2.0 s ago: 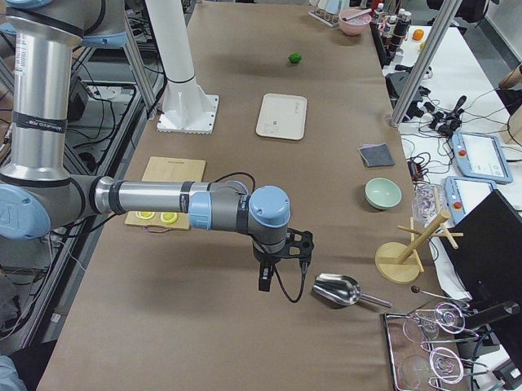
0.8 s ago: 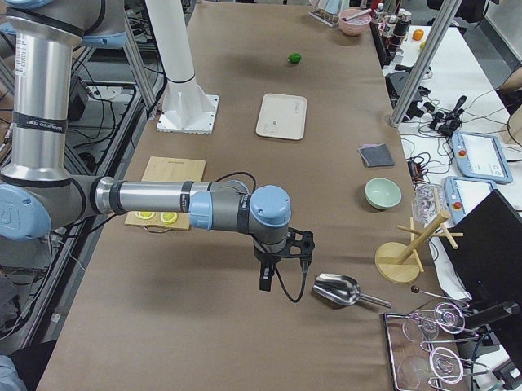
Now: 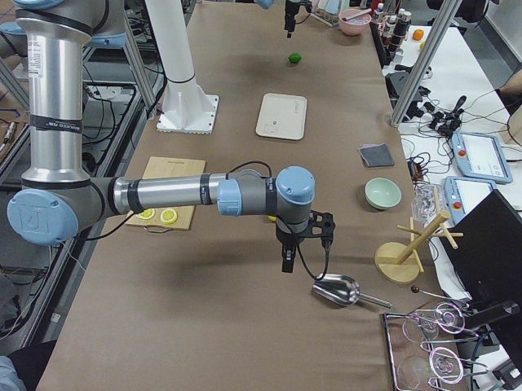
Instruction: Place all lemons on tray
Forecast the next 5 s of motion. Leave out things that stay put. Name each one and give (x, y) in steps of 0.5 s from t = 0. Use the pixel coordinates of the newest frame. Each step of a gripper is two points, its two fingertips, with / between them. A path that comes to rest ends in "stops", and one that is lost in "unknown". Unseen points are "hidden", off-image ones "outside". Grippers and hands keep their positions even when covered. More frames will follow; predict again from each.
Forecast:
yellow lemon: (278, 211) (278, 211) (278, 211) (278, 211) (278, 211) (278, 211) (279, 209) (281, 204) (285, 193) (294, 157) (293, 135)
green lime: (294, 58) (294, 58) (294, 58) (295, 57) (295, 53) (295, 49) (295, 48) (293, 49) (291, 54) (287, 73) hidden
robot's left gripper: (285, 31)/(288, 39) (290, 45)/(293, 53) (293, 52)/(294, 60) (292, 53)/(292, 61) (291, 56)/(291, 61) (291, 54)/(291, 58) (291, 42)/(291, 47) (293, 37)/(294, 42) (286, 53)/(287, 59) (282, 74)/(284, 80) (280, 87)/(283, 93)
robot's right gripper: (289, 242)/(287, 269) (307, 209)/(305, 234) (304, 198)/(307, 221) (288, 185)/(294, 206) (276, 192)/(283, 211) (272, 197)/(280, 215) (271, 202)/(280, 219) (271, 203)/(279, 218) (280, 190)/(285, 203) (292, 151)/(294, 164) (289, 124)/(288, 136)

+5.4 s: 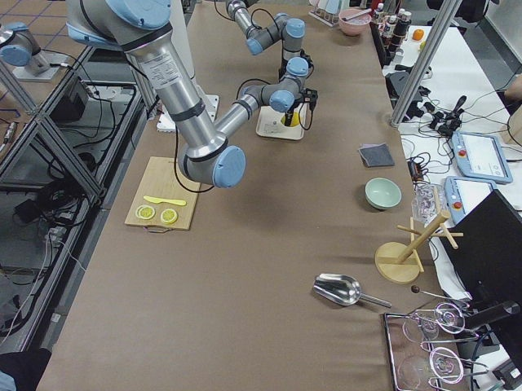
yellow lemon: (290, 119) (284, 121) (278, 122) stops
robot's left gripper: (282, 94)/(286, 98) (281, 90)/(288, 98) (282, 73)/(287, 82) (280, 53)/(283, 62) (285, 34)/(285, 43) (283, 22)/(282, 30) (279, 12)/(279, 19) (283, 3)/(283, 10) outside/(283, 3) stops
robot's right gripper: (289, 115)/(287, 126) (280, 115)/(279, 125) (282, 111)/(280, 126) (309, 127)/(305, 143) (309, 182)/(312, 202) (298, 231)/(299, 257) (293, 253)/(290, 282) (293, 248)/(289, 277) (288, 249)/(284, 278) stops

